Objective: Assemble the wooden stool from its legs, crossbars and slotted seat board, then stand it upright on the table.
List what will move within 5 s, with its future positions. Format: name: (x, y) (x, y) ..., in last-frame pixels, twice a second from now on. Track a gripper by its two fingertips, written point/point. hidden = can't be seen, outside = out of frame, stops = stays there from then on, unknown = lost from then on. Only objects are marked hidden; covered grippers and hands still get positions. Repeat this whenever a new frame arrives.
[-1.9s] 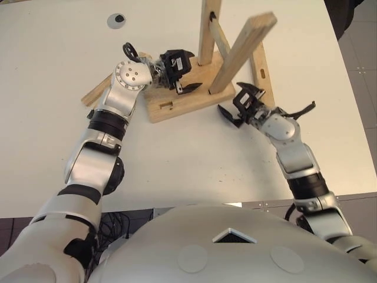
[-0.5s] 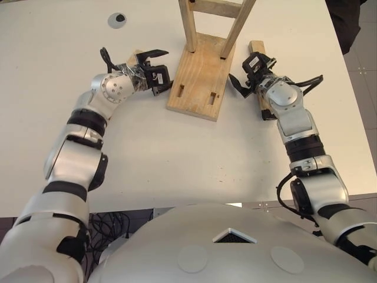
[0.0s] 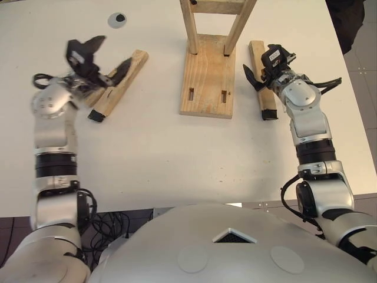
short wooden crossbar: (103, 88) (103, 88) (103, 87) (93, 67) hidden hidden hidden hidden (295, 48) (293, 51) (296, 52)
left gripper: (106, 37)/(132, 58) (75, 80)/(96, 91) (87, 91)/(102, 101) (85, 81)/(93, 86) outside outside (200, 0)/(227, 0) (196, 0)/(212, 17) (122, 0)/(145, 0) (123, 0)/(146, 0) (125, 2)/(147, 1)
right gripper: (243, 64)/(269, 45) (246, 72)/(272, 55) (246, 68)/(272, 51) (251, 61)/(278, 45) outside outside outside outside (304, 23)/(312, 30) (303, 29)/(310, 36) (307, 30)/(313, 36)

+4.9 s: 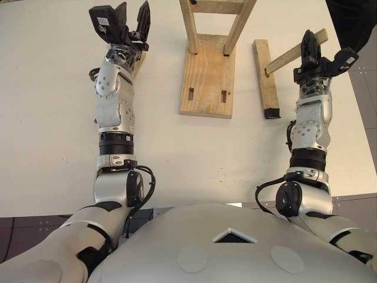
short wooden crossbar: (296, 52) (295, 52) (293, 51) (287, 54) (301, 52) (316, 31) (331, 10) hidden hidden hidden hidden
wooden leg with black tip: (266, 78) (268, 77) (270, 76) (271, 77) (281, 77) (295, 56) (309, 35) hidden hidden hidden hidden
left gripper: (125, 2)/(147, 1) (124, 2)/(146, 0) (123, 2)/(144, 0) (121, 4)/(142, 1) (116, 8)/(137, 4) (111, 4)/(132, 2) (105, 1)/(126, 1) (174, 0)/(190, 0) outside outside outside
right gripper: (308, 29)/(314, 37) (304, 30)/(310, 34) (300, 30)/(306, 32) (288, 34)/(296, 35) (284, 65)/(297, 64) (293, 57)/(309, 57) (302, 48)/(322, 51) outside outside outside outside

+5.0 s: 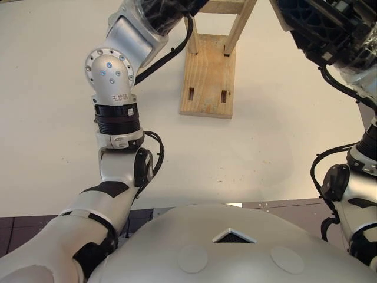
slotted wooden seat board: (209, 75) (209, 75) (209, 75) (209, 77) (211, 73) (213, 70) (215, 67) stops
short wooden crossbar: hidden hidden (214, 43) (211, 61) (217, 58) (224, 54) (230, 51) (230, 59) (230, 68) (232, 67) (233, 66)
wooden leg with black tip: hidden (207, 16) (173, 40) (166, 55) (175, 49) (184, 44) (193, 38) (191, 52) (190, 65) stops
left gripper: outside (203, 0)/(211, 0) (187, 40)/(193, 57) (186, 55)/(187, 76) (192, 52)/(194, 72) (198, 49)/(201, 68) (204, 45)/(208, 64) (192, 70)/(197, 89) (179, 95)/(186, 113) (177, 65)/(188, 90) (192, 46)/(200, 76)
right gripper: outside (284, 61)/(286, 57) (289, 77)/(294, 74) (287, 77)/(292, 74) (283, 82)/(288, 79) (279, 86)/(285, 83) (275, 91)/(282, 88) (269, 96)/(277, 94) (264, 101)/(272, 100) (266, 97)/(274, 96) (268, 97)/(275, 95)

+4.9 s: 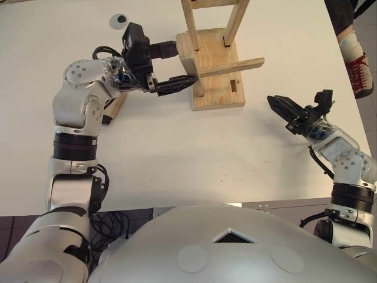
short wooden crossbar: (232, 67) (236, 62) (238, 60) (238, 57) stops
wooden leg with black tip: (191, 65) (197, 58) (199, 55) (198, 53) stops
left gripper: (190, 47)/(199, 78) (199, 43)/(206, 67) (204, 41)/(208, 63) (168, 43)/(180, 65) (126, 70)/(144, 84) (113, 90)/(128, 98) outside outside outside outside outside
right gripper: (267, 97)/(274, 96) (268, 96)/(276, 95) (268, 95)/(278, 94) (271, 94)/(280, 94) (271, 99)/(280, 99) (270, 102)/(279, 103) outside outside outside outside outside

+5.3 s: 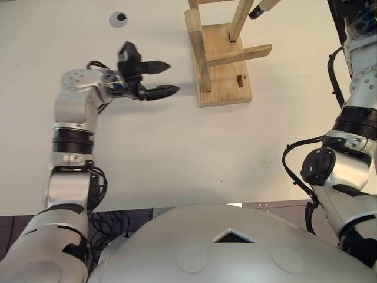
slotted wooden seat board: (220, 65) (219, 66) (214, 74) (204, 83) (204, 84) (200, 85) (198, 85) (199, 85) (200, 84) (199, 77) (192, 67)
short wooden crossbar: (238, 55) (237, 56) (227, 64) (212, 81) (212, 80) (203, 79) (199, 79) (203, 81) (203, 81) (201, 72) (189, 60)
wooden leg with black tip: (198, 51) (196, 51) (185, 56) (169, 76) (168, 73) (160, 70) (156, 69) (159, 70) (161, 70) (161, 62) (149, 46)
wooden leg with black tip: (270, 2) (271, 3) (276, 10) (267, 39) (268, 49) (264, 61) (262, 75) (254, 71) (246, 68) (242, 59) (228, 49)
left gripper: (171, 66)/(180, 88) (201, 54)/(208, 76) (192, 60)/(199, 77) (174, 76)/(183, 97) (176, 74)/(182, 94) (174, 73)/(174, 93) (170, 73)/(170, 92) (172, 73)/(173, 92) (174, 73)/(176, 93) (177, 75)/(180, 94) (173, 101)/(178, 119)
right gripper: outside outside outside (270, 21)/(276, 15) (255, 50)/(263, 40) (249, 69)/(256, 53) (247, 87)/(251, 67) (240, 87)/(241, 66) (232, 87)/(232, 66) (229, 78)/(230, 58) (220, 79)/(223, 57)

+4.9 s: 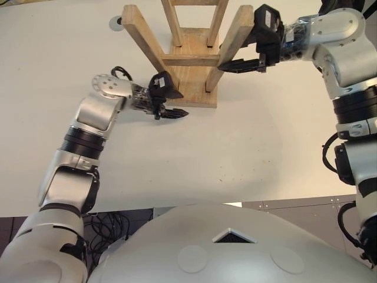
slotted wooden seat board: (193, 67) (192, 69) (195, 76) (196, 88) (199, 99) (199, 103) (197, 97) (191, 89) (181, 83) (170, 76) (167, 74)
short wooden crossbar: (191, 60) (189, 63) (214, 59) (242, 51) (241, 62) (241, 66) (237, 47) (224, 28) (199, 27) (175, 25) (166, 25)
wooden leg with black tip: (151, 47) (148, 50) (185, 66) (236, 83) (253, 89) (258, 91) (253, 62) (237, 30) (209, 21) (181, 11) (171, 7)
wooden leg with black tip: (230, 48) (230, 51) (242, 43) (247, 31) (241, 33) (239, 34) (233, 29) (217, 27) (196, 32) (174, 38) (166, 40)
left gripper: (183, 97)/(188, 113) (157, 74)/(166, 93) (168, 57)/(181, 70) (173, 106)/(181, 122) (171, 101)/(178, 124) (166, 98)/(172, 119) (160, 85)/(165, 99) (148, 74)/(153, 82) (126, 75)/(130, 81) (105, 77)/(108, 80) (112, 85)/(125, 103)
right gripper: (217, 68)/(220, 47) (221, 95)/(229, 74) (223, 81)/(235, 58) (241, 83)/(249, 53) (249, 106)/(256, 85) (246, 113)/(255, 99) (239, 101)/(245, 93) (242, 79)/(244, 75) (258, 53)/(262, 50) (274, 27)/(279, 25) (285, 23)/(289, 22)

